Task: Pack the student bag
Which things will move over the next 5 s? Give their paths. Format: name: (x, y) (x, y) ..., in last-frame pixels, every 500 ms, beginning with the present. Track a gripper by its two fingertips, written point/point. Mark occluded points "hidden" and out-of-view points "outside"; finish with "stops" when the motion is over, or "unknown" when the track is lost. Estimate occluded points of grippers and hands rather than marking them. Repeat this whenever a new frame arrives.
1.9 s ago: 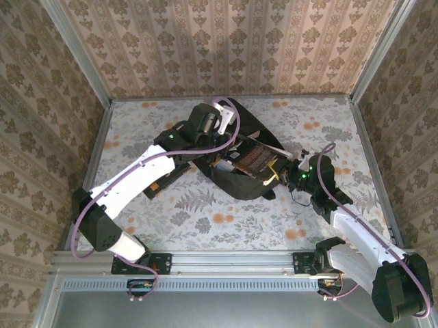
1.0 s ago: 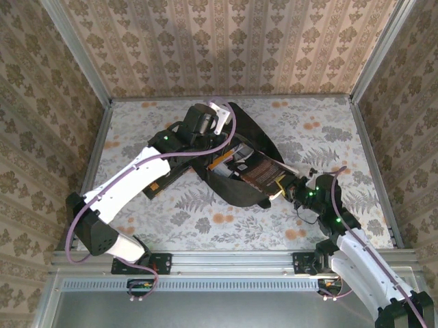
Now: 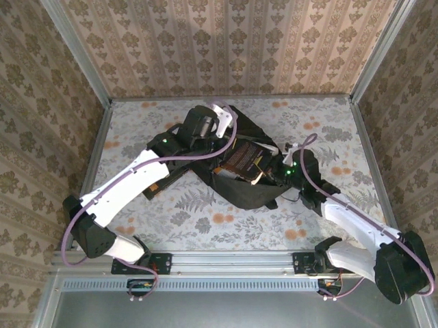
black book with orange title: (157, 169) (157, 169) (157, 169) (157, 169) (157, 169) (157, 169) (160, 176) (169, 193) (174, 203) stops
left gripper: (231, 144)/(229, 147) (234, 145)/(233, 148) (230, 142)/(229, 146) (225, 139)/(224, 144) (219, 135)/(218, 142) (187, 144)/(181, 154) (168, 160)/(160, 170) (182, 179)/(176, 188) (175, 192)/(170, 200) (163, 202)/(159, 207) (164, 201)/(159, 207)
right gripper: (255, 162)/(258, 167) (235, 155)/(236, 160) (244, 157)/(246, 163) (261, 161)/(262, 169) (278, 165)/(279, 174) (273, 166)/(274, 177) (258, 170)/(260, 181) (237, 178)/(239, 188) (210, 185)/(213, 195) (179, 194)/(183, 203) (181, 191)/(185, 202)

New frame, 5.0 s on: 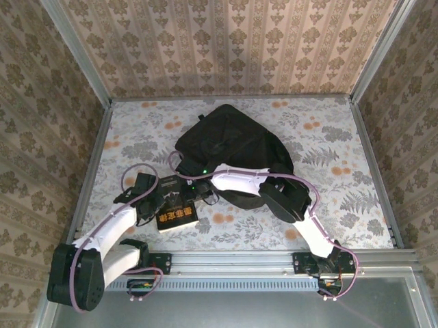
black book with orange title: (174, 203) (174, 200) (170, 198) (172, 193) (177, 194) (196, 169) (209, 164) (221, 163) (227, 164) (225, 161) (221, 156)
left gripper: (164, 201)/(159, 207) (162, 199)/(158, 205) (162, 197)/(157, 204) (163, 197)/(159, 206) (167, 200)/(164, 207) (183, 175)/(182, 184) (203, 168)/(200, 176) (212, 167)/(209, 174) (216, 168)/(213, 174) (215, 164)/(212, 170) (212, 159)/(209, 165)
right gripper: (181, 191)/(185, 202) (183, 189)/(192, 197) (183, 193)/(190, 197) (175, 190)/(185, 196) (181, 193)/(187, 198) (196, 176)/(199, 180) (211, 173)/(214, 178) (225, 172)/(227, 177) (230, 173)/(232, 178) (233, 172)/(235, 177) (235, 170)/(237, 175)

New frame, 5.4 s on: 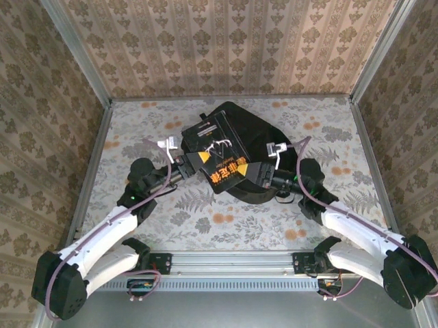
black book with orange title: (218, 152) (223, 149) (228, 145) (267, 145) (327, 146) (322, 148) (316, 151) (307, 154) (284, 160) (262, 167) (252, 164)
left gripper: (209, 155)/(207, 161) (213, 152)/(211, 158) (217, 149)/(215, 155) (244, 163)/(242, 168) (287, 190)/(284, 193) (270, 175)/(267, 178) (253, 160)/(250, 162) (238, 148)/(236, 150) (236, 148)/(234, 151) stops
right gripper: (237, 169)/(240, 174) (240, 164)/(242, 169) (243, 159)/(244, 164) (272, 158)/(274, 163) (320, 161)/(322, 165) (317, 164)/(319, 168) (315, 166)/(316, 171) (309, 169)/(311, 173) (291, 169)/(293, 174) (273, 169)/(275, 174) (263, 167)/(265, 172)

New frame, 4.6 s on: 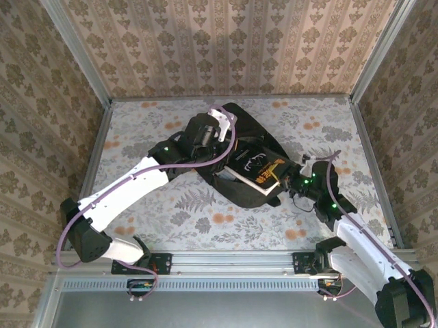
black book with orange title: (257, 168) (250, 163) (227, 153) (212, 148) (212, 148) hidden hidden hidden hidden hidden hidden
left gripper: (233, 149)/(231, 152) (233, 149)/(231, 152) (233, 150)/(231, 152) (227, 152)/(224, 155) (229, 159)/(227, 164) (243, 167)/(239, 176) (226, 158)/(224, 169) (180, 150)/(175, 164) (168, 163)/(153, 186) (167, 165)/(153, 188) (174, 164)/(162, 184)
right gripper: (270, 169)/(272, 174) (261, 166)/(264, 172) (239, 157)/(241, 163) (228, 153)/(230, 159) (248, 162)/(248, 177) (263, 171)/(263, 183) (246, 170)/(249, 182) (211, 171)/(215, 180) (189, 171)/(194, 176) (189, 173)/(195, 177) (193, 175)/(198, 178)

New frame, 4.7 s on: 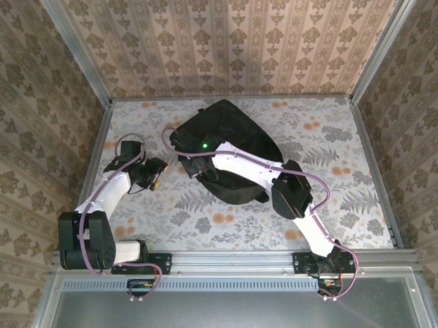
left gripper: (167, 166)/(153, 189) (179, 163)/(167, 180) (191, 159)/(181, 172) (190, 157)/(182, 168) (185, 156)/(180, 163) (191, 154)/(179, 168) (195, 155)/(179, 170) (194, 159)/(182, 170) (193, 162)/(184, 170) stops
right gripper: (190, 174)/(195, 177) (195, 176)/(199, 179) (200, 178)/(204, 182) (208, 180)/(216, 189) (217, 183)/(231, 198) (235, 163)/(242, 176) (247, 154)/(251, 163) (250, 160)/(255, 166) (252, 161)/(258, 166) (255, 155)/(259, 159) (260, 142)/(263, 146)

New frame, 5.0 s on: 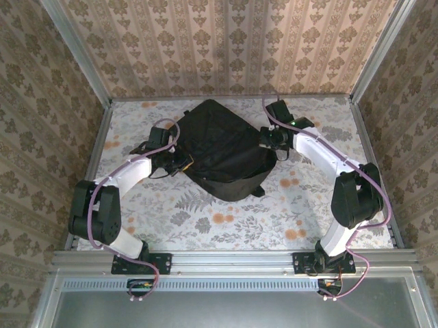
right gripper: (260, 142)/(263, 146) (264, 135)/(266, 140) (245, 135)/(247, 142) (205, 149)/(208, 158) (201, 170)/(204, 176) (200, 174)/(203, 179) (201, 177)/(205, 182) (202, 178)/(206, 183) (202, 179)/(206, 184) (202, 180)/(205, 185) (208, 183)/(214, 190)

